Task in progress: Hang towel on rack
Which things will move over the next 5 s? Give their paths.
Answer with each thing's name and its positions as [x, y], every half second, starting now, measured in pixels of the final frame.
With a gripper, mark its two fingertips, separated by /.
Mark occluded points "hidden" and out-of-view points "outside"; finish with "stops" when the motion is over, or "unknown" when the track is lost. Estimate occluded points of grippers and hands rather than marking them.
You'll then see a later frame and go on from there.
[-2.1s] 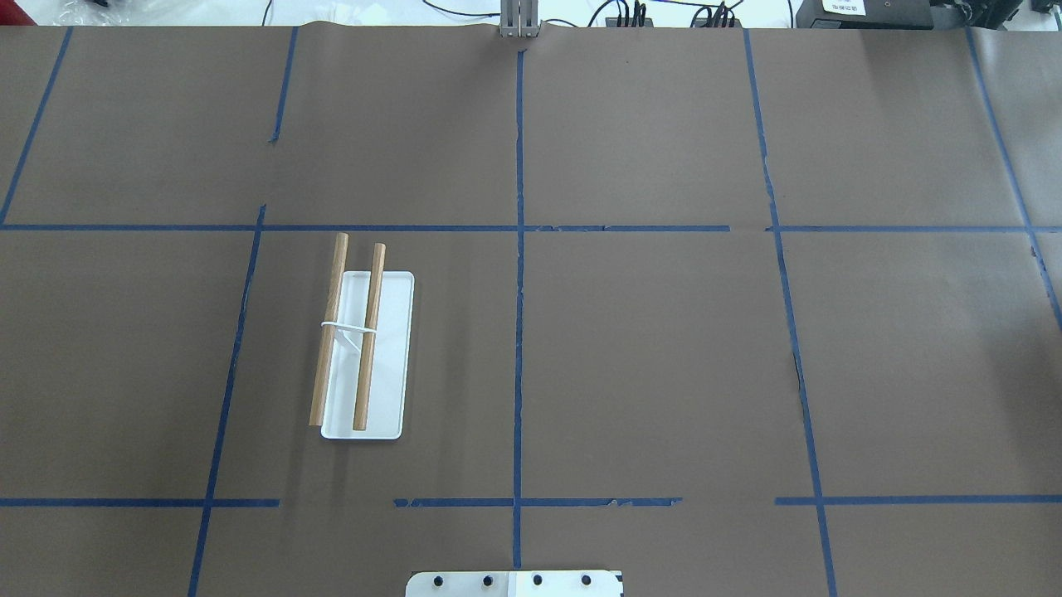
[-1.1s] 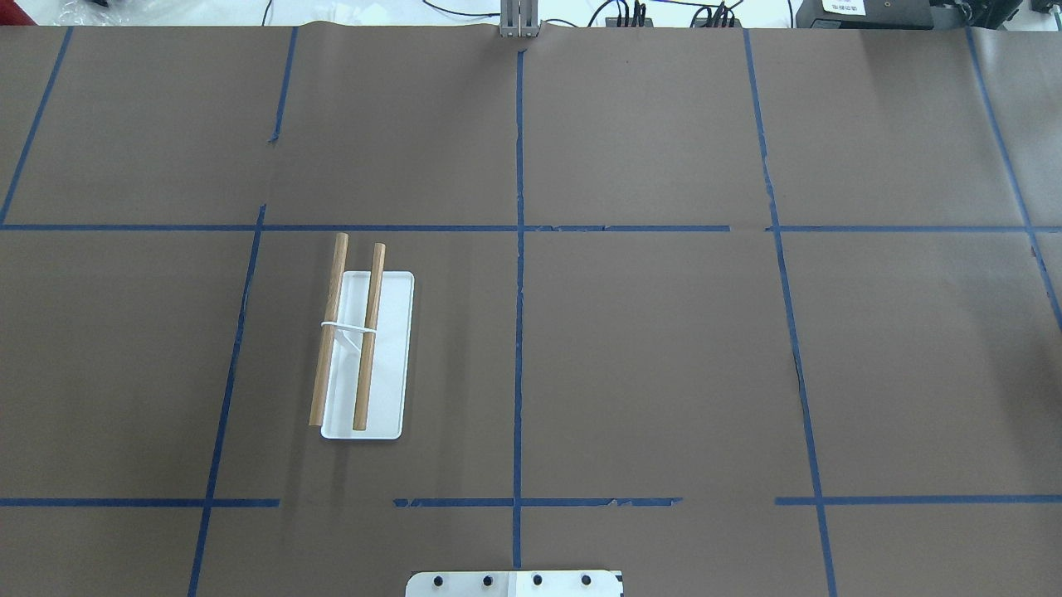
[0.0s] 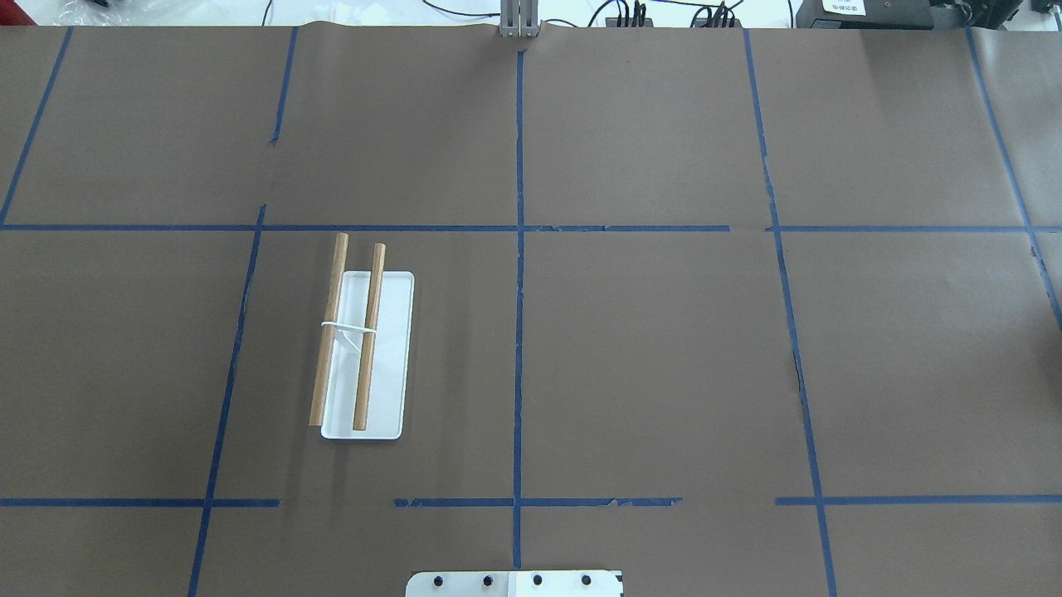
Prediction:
purple towel: hidden hidden hidden [1031, 214] [926, 167] [784, 180] [688, 196] [613, 226] [562, 244] [548, 249] [545, 252]
robot's left gripper: outside outside outside outside outside [136, 121]/[188, 112] [326, 176]/[385, 140] [419, 216]/[470, 163] [469, 238]/[512, 177] [493, 258]/[529, 203] [512, 249]/[529, 224]
robot's right gripper: outside outside outside outside [937, 157]/[938, 156] [801, 159]/[802, 158] [708, 187]/[709, 185] [638, 225]/[640, 224] [584, 246]/[585, 245] [572, 245]/[574, 244] [571, 245]/[572, 243]

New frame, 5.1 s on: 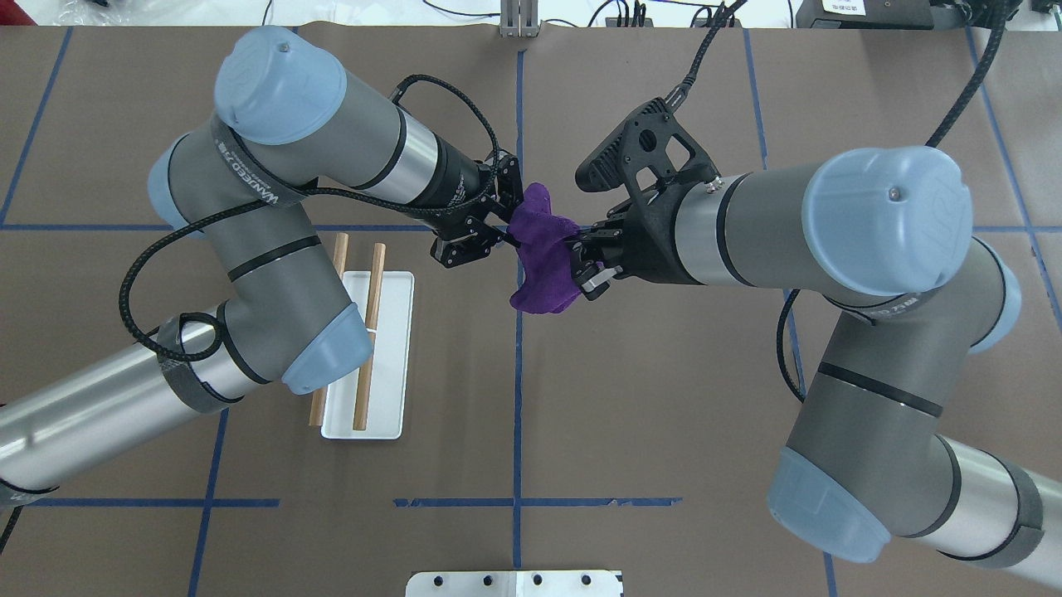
purple towel: [544, 252] [519, 267] [493, 281] [452, 297] [406, 304] [363, 291] [342, 286] [361, 293] stops
robot's left gripper: [515, 246]/[527, 228] [517, 237]/[518, 234] [501, 239]/[503, 237] [444, 260]/[446, 258] [353, 268]/[355, 266] [271, 279]/[273, 278] [248, 279]/[256, 274] [181, 280]/[237, 265] [10, 234]/[74, 251] outside outside
robot's right gripper: [571, 245]/[572, 243] [574, 245]/[575, 244] [602, 286]/[629, 258] [676, 287]/[730, 247] [785, 240]/[832, 198] [908, 212]/[948, 169] [945, 207]/[985, 166] [1013, 205]/[1060, 172] outside outside outside

